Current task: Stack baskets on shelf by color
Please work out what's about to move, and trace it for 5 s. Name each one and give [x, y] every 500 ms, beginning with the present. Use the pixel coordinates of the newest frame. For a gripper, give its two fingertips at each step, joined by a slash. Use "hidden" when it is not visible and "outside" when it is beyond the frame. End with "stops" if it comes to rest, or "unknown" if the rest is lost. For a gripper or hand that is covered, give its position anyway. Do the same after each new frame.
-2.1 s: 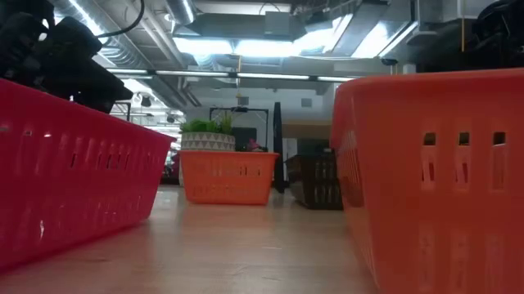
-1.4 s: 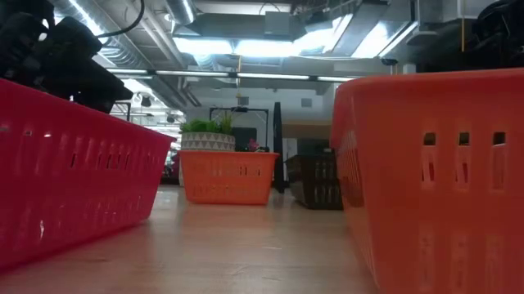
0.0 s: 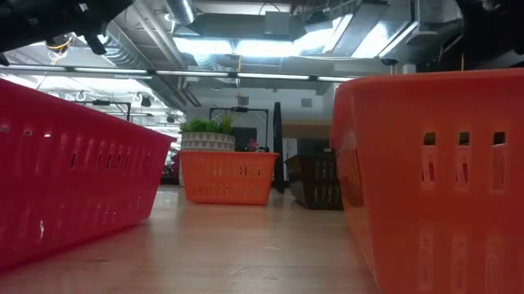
robot's left gripper: outside [143, 20]/[141, 9] [157, 21]/[156, 11] [164, 49]/[167, 41] [169, 38]/[170, 30] [171, 27]/[169, 18] [170, 16]/[167, 6] [172, 32]/[172, 18] [173, 36]/[171, 17] [203, 42]/[200, 25] [220, 68]/[214, 60]
robot's right gripper: outside outside outside [423, 0]/[421, 4] [469, 58]/[465, 62] [459, 45]/[455, 49] [453, 39]/[441, 50] [453, 39]/[441, 51] [475, 30]/[459, 49] [508, 32]/[484, 54] [509, 36]/[485, 57]

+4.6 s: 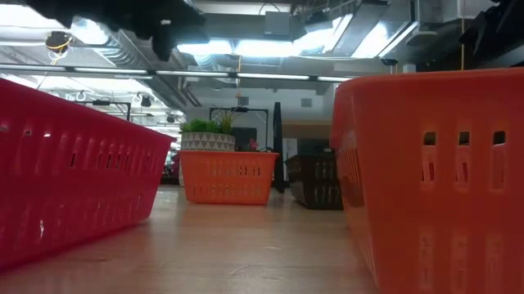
orange plastic basket: [228, 177] [228, 177] [228, 177] [228, 177] [219, 174] [212, 175] [224, 163] [281, 79] [312, 39] [314, 75] [318, 103]
robot's left gripper: [211, 37]/[208, 21] [220, 79]/[214, 72] [217, 121]/[209, 115] [218, 140]/[211, 138] [207, 156]/[199, 154] [216, 164]/[211, 164] [220, 157]/[220, 157] [289, 34]/[289, 34] outside [323, 60]/[323, 60] [320, 92]/[320, 92]

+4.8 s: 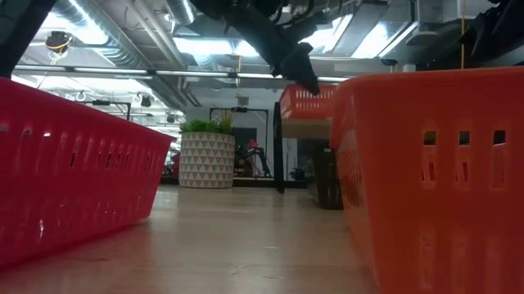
robot's left gripper: [318, 92]/[318, 92] [316, 93]/[317, 94] [316, 93]/[317, 94] [322, 85]/[324, 86] [322, 52]/[324, 53] [215, 60]/[215, 56] [117, 107]/[112, 105] [175, 177]/[177, 177] [246, 122]/[248, 116] [192, 157]/[192, 160] [207, 194]/[207, 196]
robot's right gripper: [504, 37]/[482, 57] [505, 37]/[483, 58] [505, 37]/[483, 58] [505, 38]/[483, 58] [505, 38]/[483, 58] [505, 38]/[483, 59] [504, 44]/[482, 63] [502, 55]/[482, 73] stops

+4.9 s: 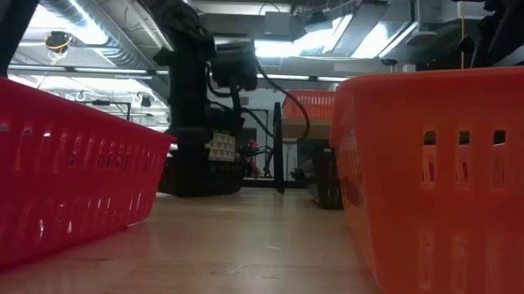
black plastic basket: [197, 176] [228, 178] [246, 180] stops
red plastic basket: [463, 176] [463, 176] [463, 176] [463, 176] [466, 153] [471, 114] [462, 73] [434, 63] [429, 86] hidden hidden
robot's left gripper: [195, 191]/[193, 194] [297, 151]/[306, 143] [275, 81]/[279, 69] [234, 75]/[238, 69] [234, 78]/[238, 73] [235, 78]/[238, 73] [235, 78]/[238, 73] [232, 83]/[235, 79] stops
robot's right gripper: [500, 54]/[480, 72] [499, 53]/[479, 71] [488, 52]/[466, 71] outside outside outside [473, 86]/[473, 86] [439, 69]/[439, 69] [437, 86]/[437, 86] [433, 105]/[433, 105] [438, 110]/[437, 110]

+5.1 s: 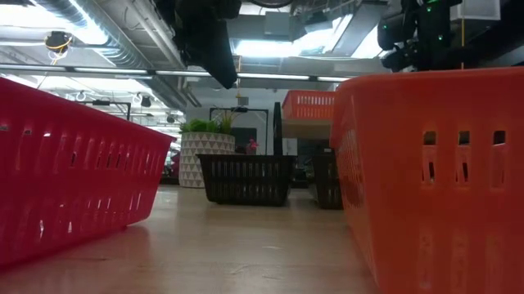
robot's right gripper: [438, 110]/[437, 111] [452, 109]/[446, 109] [460, 108]/[454, 108] [464, 106]/[458, 106] [457, 99]/[452, 99] [443, 37]/[444, 47] outside outside outside outside outside

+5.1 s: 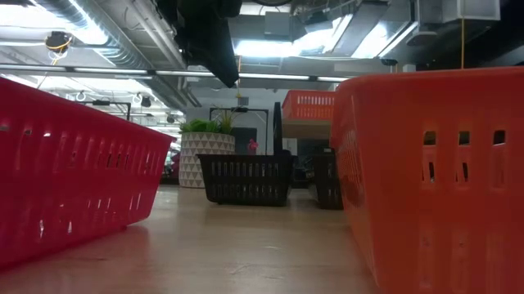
orange plastic basket: [467, 186] [467, 186] [427, 185] [269, 179] stops
red plastic basket: hidden hidden hidden hidden hidden hidden hidden [399, 0] [397, 41] [397, 71] [396, 71]
robot's left gripper: [236, 84]/[239, 79] [236, 84]/[239, 79] [236, 84]/[239, 79] [238, 82]/[241, 78] [239, 81]/[241, 77] [239, 81]/[241, 77] [246, 75]/[250, 70] stops
robot's right gripper: outside outside outside outside outside outside outside outside [400, 24]/[400, 24] [394, 58]/[394, 58] [393, 63]/[393, 63]

